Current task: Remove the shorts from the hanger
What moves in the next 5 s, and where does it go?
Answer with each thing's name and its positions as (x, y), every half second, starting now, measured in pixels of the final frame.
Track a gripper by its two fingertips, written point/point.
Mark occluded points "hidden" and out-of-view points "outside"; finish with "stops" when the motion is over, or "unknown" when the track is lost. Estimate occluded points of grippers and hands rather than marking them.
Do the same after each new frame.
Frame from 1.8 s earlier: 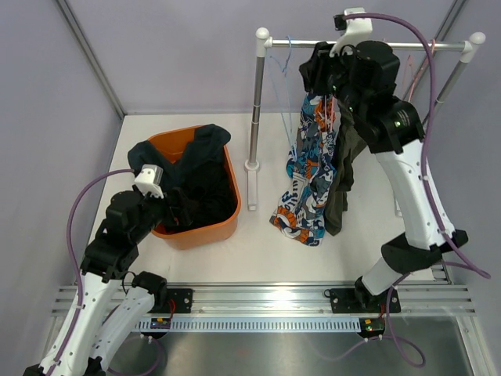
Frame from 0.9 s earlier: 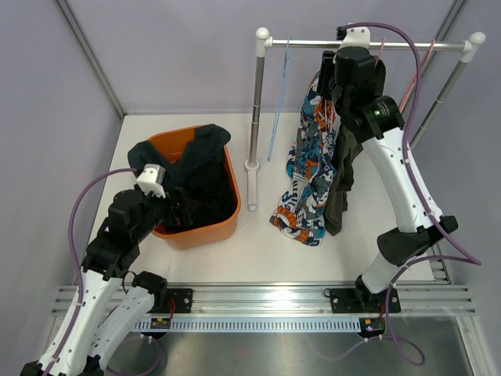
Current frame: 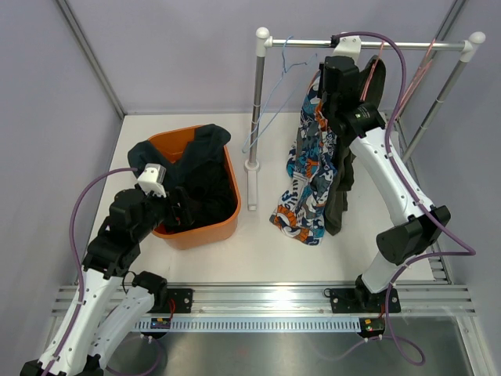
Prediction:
blue and orange patterned shorts: (308, 168) (308, 168) (310, 171) (321, 173) (317, 208) (314, 229) (313, 233) (313, 233) (312, 233) (313, 235) (315, 241)
pink wire hanger: (329, 98) (329, 98) (333, 96) (347, 112) (320, 162) (304, 194) (299, 202) (301, 202) (301, 201) (302, 201) (306, 201)
robot's left gripper: (173, 199)/(200, 202) (174, 199)/(200, 203) (174, 199)/(200, 203) (174, 193)/(201, 196) (195, 184)/(218, 193) (241, 199)/(263, 212) (259, 193)/(283, 201) (270, 189)/(292, 196) (280, 193)/(281, 193) (264, 176)/(264, 176) (267, 175)/(267, 175)
robot's right gripper: (331, 80)/(335, 80) (335, 78)/(338, 78) (340, 75)/(340, 75) (359, 77)/(360, 77) (310, 148)/(311, 148) (298, 179)/(299, 179) (299, 186)/(300, 186) (299, 186)/(300, 186) (298, 186)/(299, 186) (302, 185)/(303, 185) (307, 185)/(308, 185)

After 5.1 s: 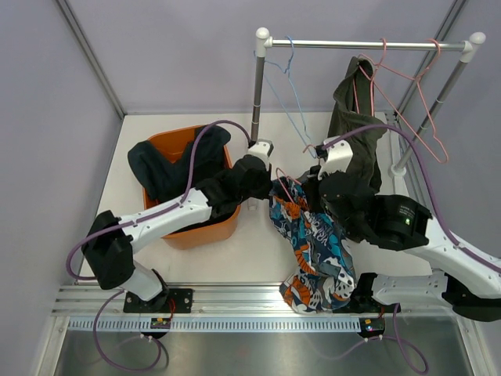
blue and orange patterned shorts: (315, 243) (311, 246) (306, 266) (235, 154) (167, 115) (181, 141) (183, 136) (197, 111) (196, 150) (153, 175) (187, 173)
pink wire hanger: (305, 201) (302, 194) (306, 179) (336, 176) (345, 182) (341, 190) (339, 190) (338, 188) (335, 189) (328, 190) (332, 193)
robot's left gripper: (271, 185)/(271, 185) (282, 200)/(282, 200) (291, 237)/(291, 237) (189, 66)/(189, 66) (167, 36)/(167, 36) (174, 60)/(174, 60) (166, 35)/(166, 35) (161, 5)/(161, 5) (144, 69)/(144, 69) (106, 85)/(106, 85) (193, 88)/(193, 88)
robot's right gripper: (304, 184)/(305, 184) (299, 172)/(300, 172) (293, 148)/(294, 148) (338, 137)/(339, 137) (345, 145)/(345, 145) (336, 156)/(336, 156) (335, 154)/(335, 154) (335, 152)/(335, 152) (331, 153)/(331, 153) (319, 156)/(320, 156) (326, 157)/(326, 157)

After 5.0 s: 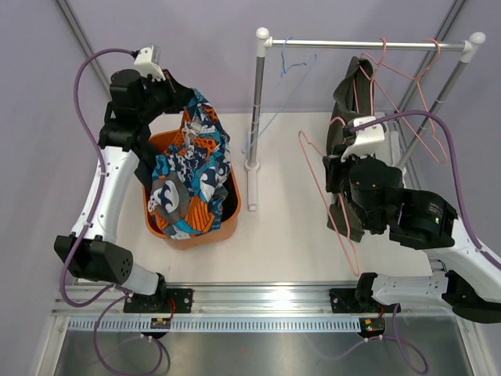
blue and orange patterned shorts: (190, 172) (189, 189) (194, 197) stops
pink wire hanger: (333, 193) (332, 195) (328, 195) (330, 179) (339, 131) (335, 99) (324, 97) (316, 101) (312, 95) (309, 101) (307, 100)
robot's left gripper: (192, 90)/(192, 90) (181, 152)/(181, 152) (191, 197)/(197, 193) (174, 160)/(196, 153) (171, 169)/(195, 165) (169, 185)/(194, 185) (170, 187)/(195, 187) (171, 187)/(195, 187) (171, 189)/(195, 189) (170, 193)/(195, 193) (171, 195)/(195, 195)
robot's right gripper: (326, 157)/(327, 157) (325, 161)/(326, 161) (318, 162)/(319, 162) (329, 145)/(330, 145) (331, 95)/(331, 95) (325, 67)/(326, 67) (309, 73)/(310, 73) (304, 79)/(305, 79) (310, 83)/(322, 80) (356, 80)/(375, 80) (367, 82)/(384, 84)

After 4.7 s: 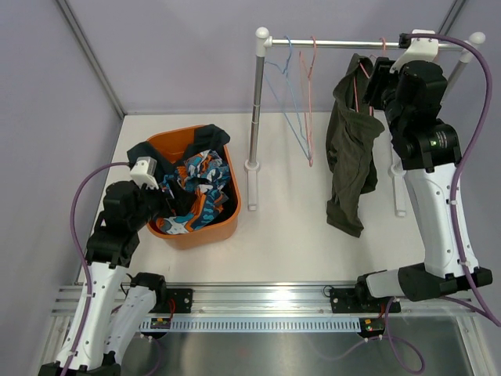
olive green shorts: (352, 146) (352, 146) (352, 146) (351, 146) (351, 145) (354, 157) (339, 212) (317, 236) (308, 241) (304, 241) (301, 238)
pink wire hanger: (366, 94) (366, 94) (366, 94) (364, 94) (366, 91) (373, 106) (341, 176) (306, 202) (293, 209) (288, 207) (283, 202)
robot's left gripper: (171, 195)/(195, 195) (170, 195)/(195, 195) (170, 195)/(195, 195) (170, 195)/(195, 195) (170, 195)/(195, 196) (171, 188)/(196, 189) (186, 181)/(208, 184) (232, 195)/(254, 204) (251, 188)/(275, 198) (261, 190)/(261, 190) (249, 174)/(249, 174)
robot's right gripper: (370, 82)/(389, 83) (361, 79)/(377, 80) (363, 74)/(372, 75) (362, 76)/(369, 76) (370, 75)/(370, 75) (388, 72)/(388, 72) (341, 158)/(341, 158) (304, 189)/(304, 189) (288, 193)/(288, 193) (286, 193)/(286, 193) (285, 195)/(285, 195)

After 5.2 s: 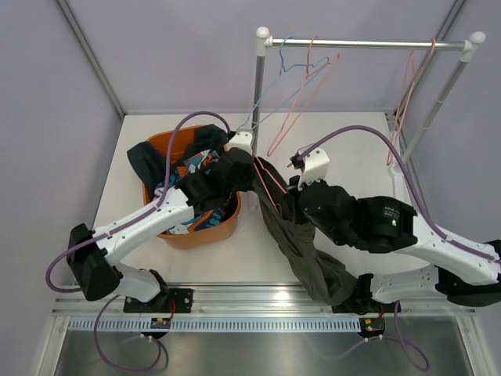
olive green shorts: (299, 237) (300, 250) (289, 254) (230, 166) (185, 130) (207, 159) (208, 177) stops
pink wire hanger: (281, 199) (288, 199) (289, 178) (316, 156) (331, 155) (339, 163) (344, 165) (346, 160) (358, 133) (348, 96) (341, 89)
robot's left gripper: (249, 173)/(249, 173) (261, 191)/(261, 191) (265, 209)/(265, 209) (195, 93)/(196, 93) (141, 37)/(141, 37) (180, 113)/(180, 113) (198, 193)/(198, 193) (181, 184)/(203, 173) (175, 169)/(201, 166) (170, 173)/(198, 175) (166, 176)/(194, 179)
robot's right gripper: (286, 196)/(286, 196) (288, 191)/(288, 191) (282, 163)/(282, 163) (318, 139)/(318, 139) (338, 141)/(338, 141) (345, 148)/(345, 148) (350, 148)/(350, 148) (352, 147)/(352, 147) (364, 111)/(364, 111) (354, 69)/(354, 69) (344, 63)/(344, 63)

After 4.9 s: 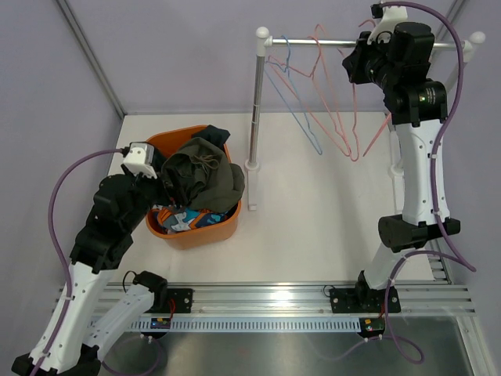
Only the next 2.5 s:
pink wire hanger: (342, 88) (336, 94) (340, 99) (342, 99) (343, 99) (343, 95)
robot's right gripper: (346, 62)/(346, 62) (336, 74)/(336, 74) (337, 79)/(338, 79) (344, 88)/(356, 88) (310, 147)/(319, 144) (277, 176)/(301, 170)

